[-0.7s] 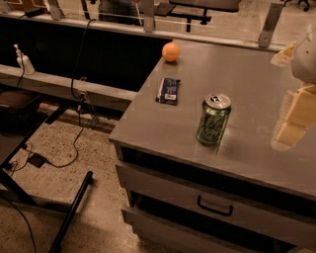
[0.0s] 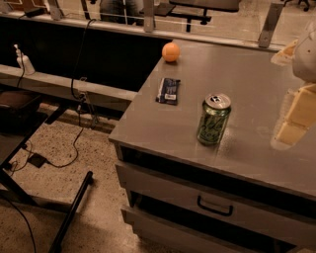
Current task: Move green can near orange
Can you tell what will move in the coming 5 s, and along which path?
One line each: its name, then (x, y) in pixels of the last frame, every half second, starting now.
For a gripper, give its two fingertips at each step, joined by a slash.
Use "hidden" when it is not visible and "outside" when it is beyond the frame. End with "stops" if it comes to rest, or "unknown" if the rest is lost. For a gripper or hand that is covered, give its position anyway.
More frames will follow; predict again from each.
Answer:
green soda can: (214, 120) (214, 120) (214, 120) (214, 120) (214, 120) (213, 120) (212, 120) (213, 116) (218, 97) (220, 76) (219, 61)
robot gripper: (277, 146)/(273, 60) (263, 142)/(260, 61) (247, 141)/(246, 67) (229, 143)/(231, 75) (219, 135)/(222, 86) (215, 127)/(217, 94) (214, 125)/(216, 95) (215, 121)/(218, 92) (219, 101)/(223, 74) (222, 79)/(225, 55) (220, 64)/(224, 44)

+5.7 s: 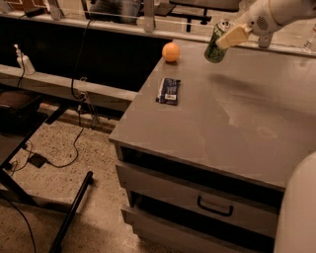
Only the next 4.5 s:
green soda can: (219, 42) (209, 46) (199, 51) (196, 51) (192, 50) (190, 51) (189, 52) stops
robot gripper: (218, 44)/(223, 30) (208, 49)/(213, 35) (197, 53)/(203, 39) (194, 52)/(199, 39) (190, 52)/(196, 38) (188, 52)/(193, 39) (184, 57)/(192, 37) (184, 61)/(195, 33) (198, 59)/(215, 26) (210, 57)/(231, 19)

